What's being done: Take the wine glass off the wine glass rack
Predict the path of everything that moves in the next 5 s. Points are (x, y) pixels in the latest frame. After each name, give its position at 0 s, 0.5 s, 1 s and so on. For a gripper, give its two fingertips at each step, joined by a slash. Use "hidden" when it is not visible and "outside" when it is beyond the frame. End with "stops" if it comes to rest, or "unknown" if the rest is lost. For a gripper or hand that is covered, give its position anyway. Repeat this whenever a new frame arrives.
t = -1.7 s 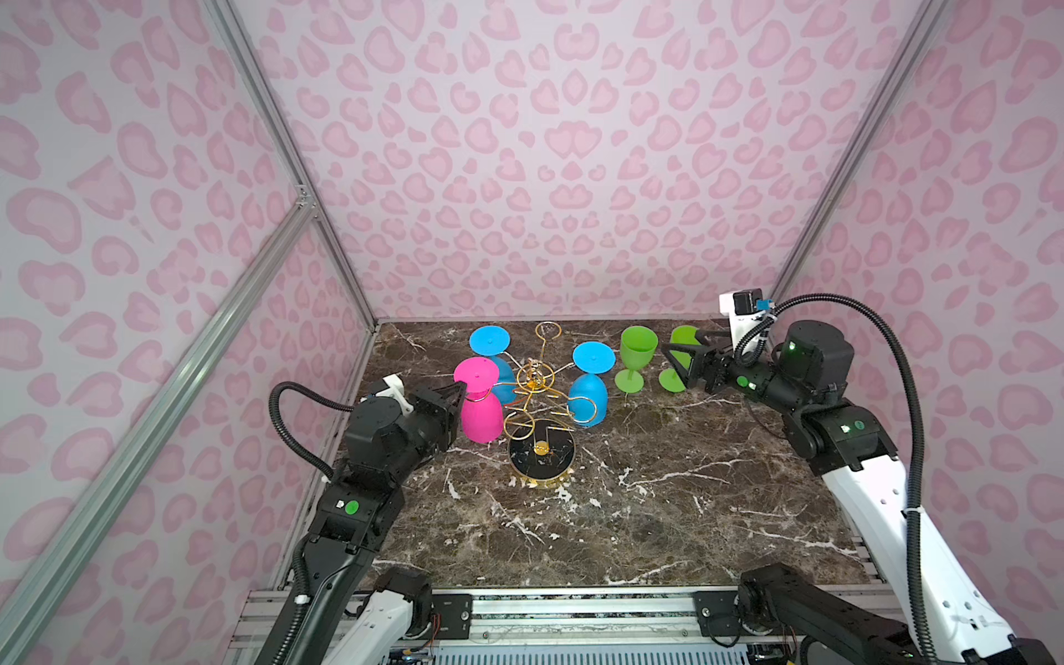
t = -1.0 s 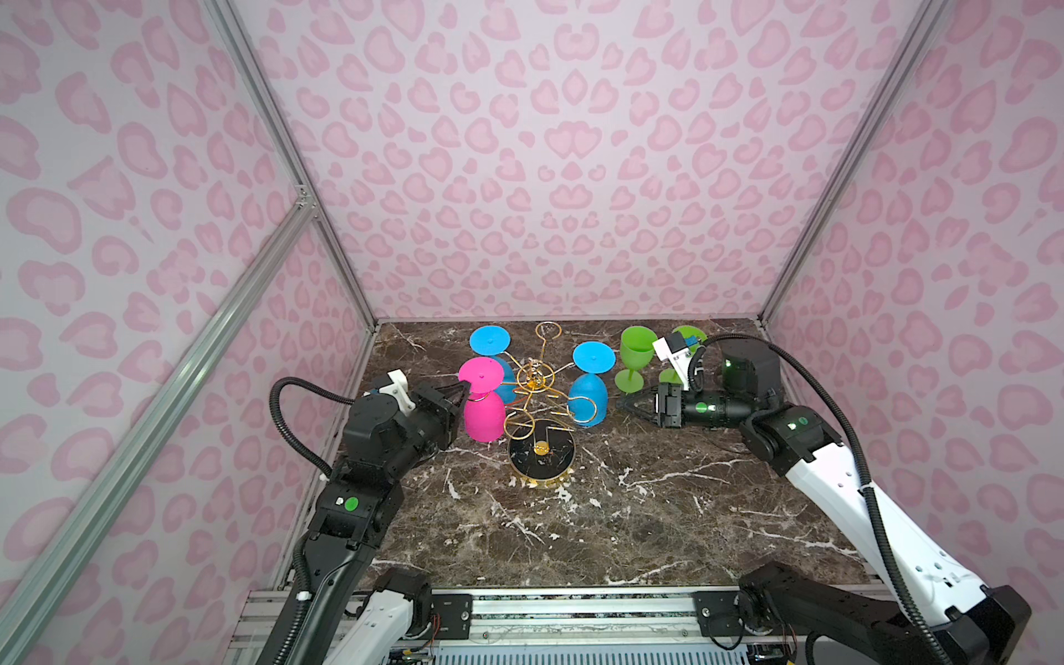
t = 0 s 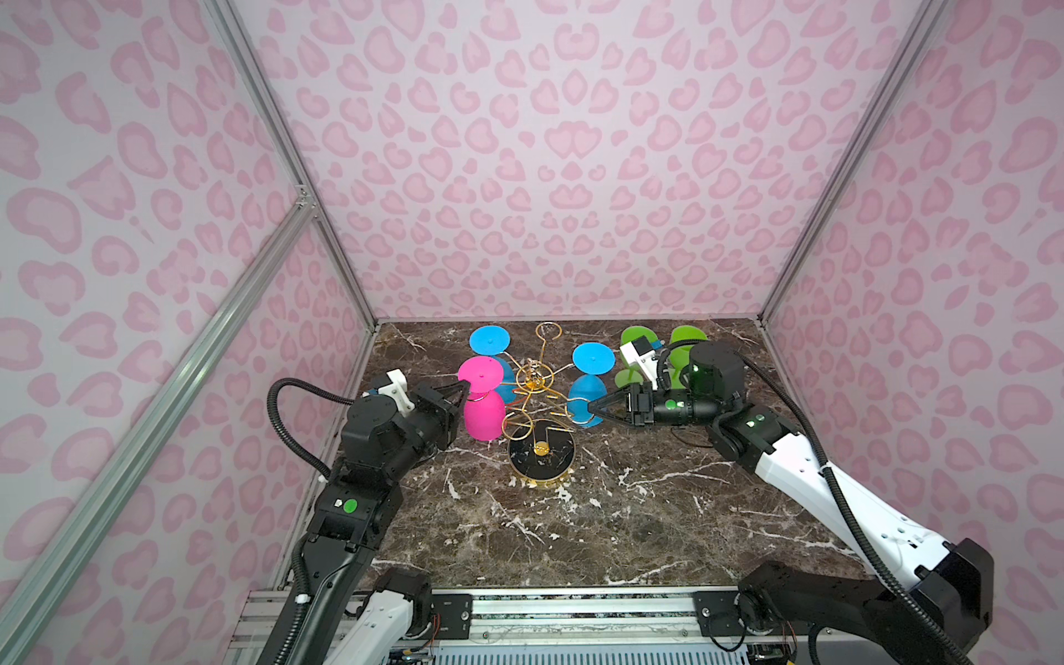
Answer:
pink wine glass: (482, 402) (482, 402) (482, 401) (487, 398) (491, 394) (487, 388) (484, 383) (484, 380) (478, 379) (472, 381) (465, 384)
robot's left gripper: (467, 383)/(467, 382) (467, 383)/(467, 382) (467, 383)/(467, 382) (474, 376)/(474, 375) (485, 372)/(485, 370) (482, 367)/(483, 366) (474, 365)/(475, 364) (475, 361)/(476, 360) (468, 362)/(468, 361) (460, 369)/(460, 368) (452, 370)/(452, 369)

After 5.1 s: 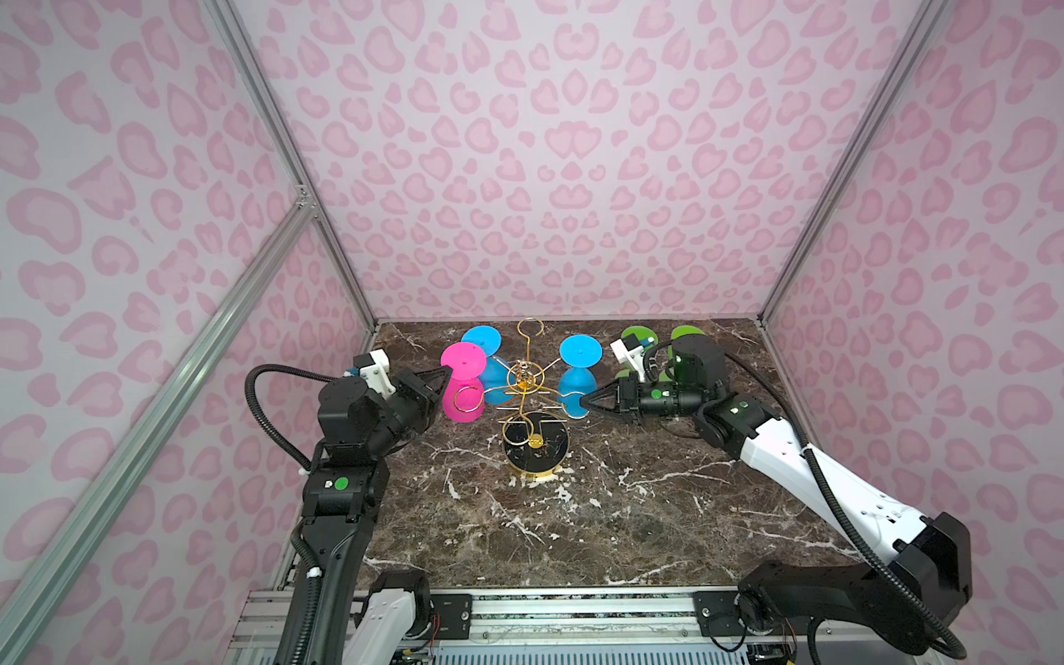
pink wine glass: (464, 384) (461, 391) (455, 394) (444, 388) (435, 383) (416, 360) (420, 320) (430, 276) (459, 244) (500, 236) (523, 236)
robot's left gripper: (449, 370)/(450, 368) (440, 373)/(440, 372) (445, 383)/(445, 382) (433, 379)/(434, 378) (422, 375)/(423, 374) (403, 359)/(403, 358) (383, 321)/(383, 320) (383, 272)/(383, 271) (429, 237)/(428, 236) (465, 224)/(464, 223) (487, 226)/(486, 224)
robot's right gripper: (581, 400)/(582, 401) (581, 397)/(582, 398) (580, 394)/(581, 395) (581, 384)/(584, 388) (586, 377)/(591, 384) (614, 366)/(623, 374) (647, 351)/(659, 357) (652, 324)/(674, 313) (599, 299)/(632, 266) (542, 290)/(578, 241) (517, 273)/(552, 225)

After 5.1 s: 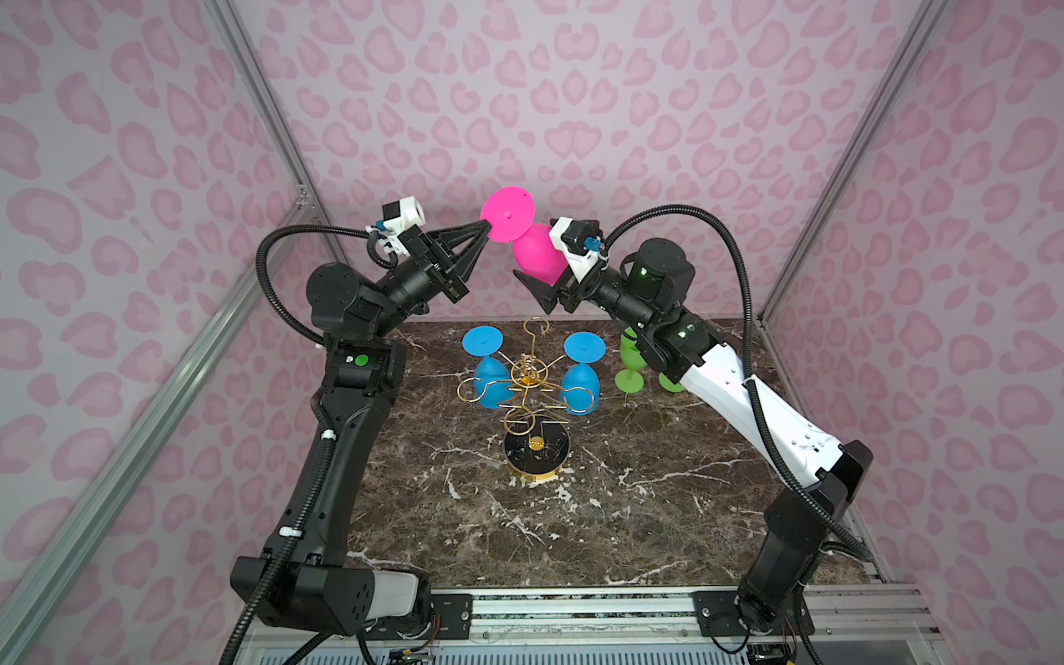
pink wine glass: (527, 236) (529, 238) (529, 239) (536, 241) (563, 231) (590, 227) (585, 253) (580, 279) (574, 298) (570, 306) (573, 290)
robot's left gripper: (489, 226)/(488, 225) (494, 233)/(493, 231) (494, 232)/(493, 231) (497, 234)/(496, 233) (500, 239)/(487, 219) (471, 227)/(484, 229) (498, 238)/(520, 263) (526, 250)/(541, 277) (531, 247)/(543, 269) (541, 260)/(542, 262) (529, 247)/(530, 249)
robot's right gripper: (515, 271)/(550, 224) (514, 266)/(547, 223) (517, 264)/(545, 229) (524, 270)/(551, 237) (543, 265)/(572, 234) (585, 278)/(614, 255) (584, 309)/(610, 289) (568, 315)/(592, 296) (556, 325)/(579, 306) (552, 332)/(574, 312) (582, 313)/(613, 290)

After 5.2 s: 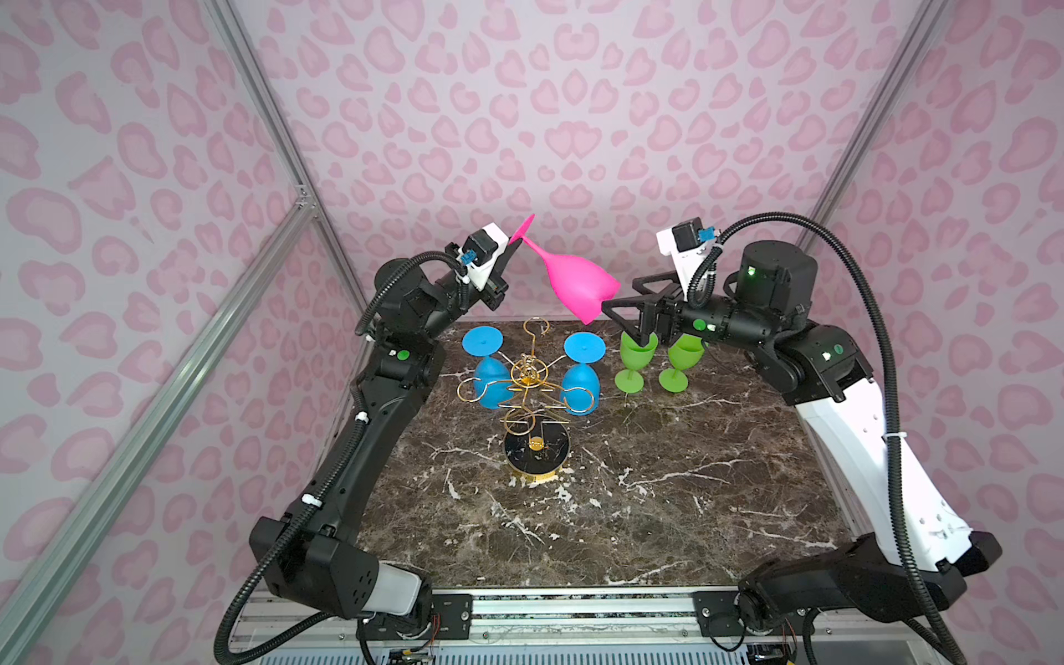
pink wine glass: (574, 279) (562, 258) (564, 259) (562, 258) (635, 219) (765, 274) (758, 357) (746, 362) (735, 367) stops
robot's left gripper: (519, 238)/(521, 239) (503, 228)/(504, 230) (504, 232)/(506, 233) (504, 234)/(505, 235) (463, 223)/(496, 237) (387, 228)/(433, 230) (366, 239)/(407, 236) (354, 240)/(397, 236) (344, 241)/(390, 235) (342, 241)/(390, 236) (334, 253)/(378, 240)
robot's right gripper: (603, 306)/(632, 285) (635, 295)/(655, 285) (599, 272)/(617, 264) (588, 260)/(590, 259) (661, 225)/(663, 225) (791, 281)/(793, 281) (782, 360)/(784, 361) (768, 377)/(769, 377) (754, 371)/(756, 371) (750, 365)/(752, 365) (748, 351)/(763, 353)

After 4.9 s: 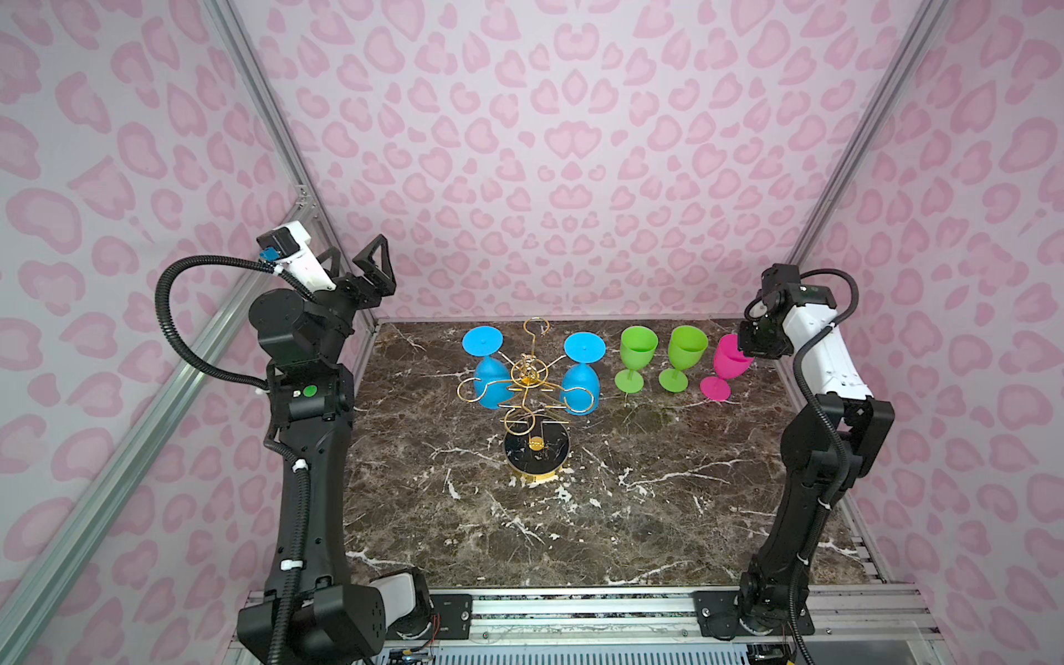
robot's left gripper: (337, 248)/(382, 238) (383, 302)/(408, 285) (427, 344)/(442, 330) (451, 354)/(462, 342) (462, 352)/(471, 343) (467, 347)/(473, 341) (470, 344)/(473, 340) stops
robot's right gripper: (747, 355)/(760, 356) (748, 333)/(770, 337) (694, 319)/(733, 319) (663, 324)/(700, 318) (658, 328)/(693, 322) stops

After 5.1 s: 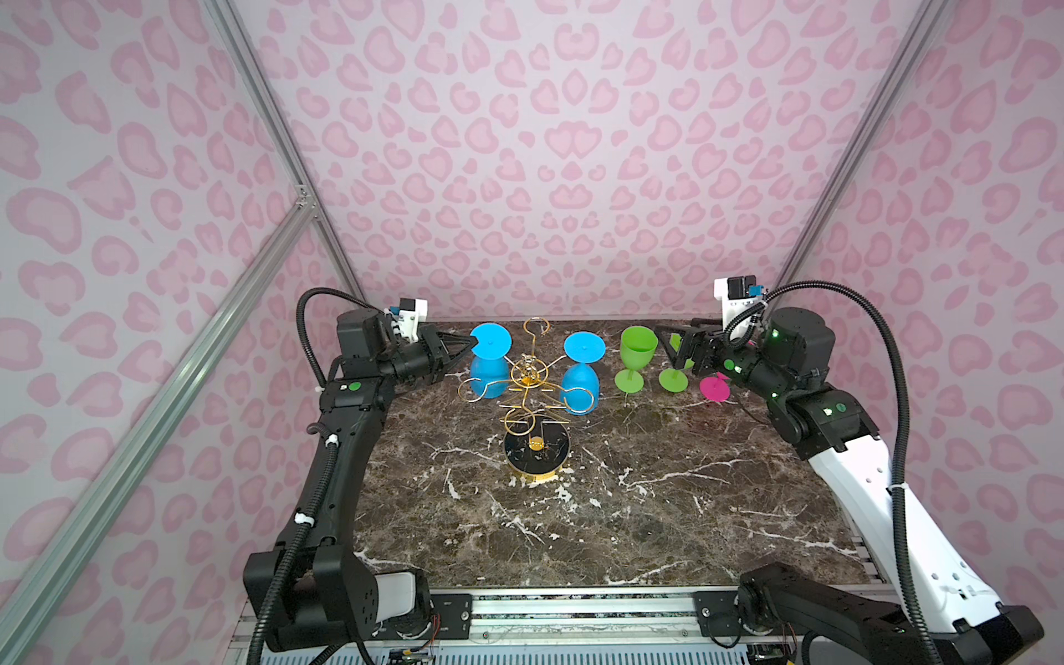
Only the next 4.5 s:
blue wine glass: (490, 361) (497, 364) (501, 364) (502, 353) (497, 326) (478, 287) (470, 257) (502, 261) (533, 265) (559, 268)
robot's left gripper: (476, 341)/(477, 341) (485, 343)/(485, 343) (488, 342)/(488, 341) (489, 333)/(490, 332) (479, 308)/(480, 307) (448, 272)/(448, 271) (438, 238)/(438, 238) (480, 239)/(480, 238) (516, 247)/(516, 246) (525, 250)/(524, 249)
robot's right gripper: (656, 328)/(691, 322) (658, 328)/(692, 322) (658, 330)/(693, 324) (659, 330)/(694, 324) (662, 329)/(697, 322) (646, 315)/(682, 303) (593, 324)/(629, 292) (560, 324)/(597, 277) (555, 305)/(595, 261) (548, 292)/(587, 251)

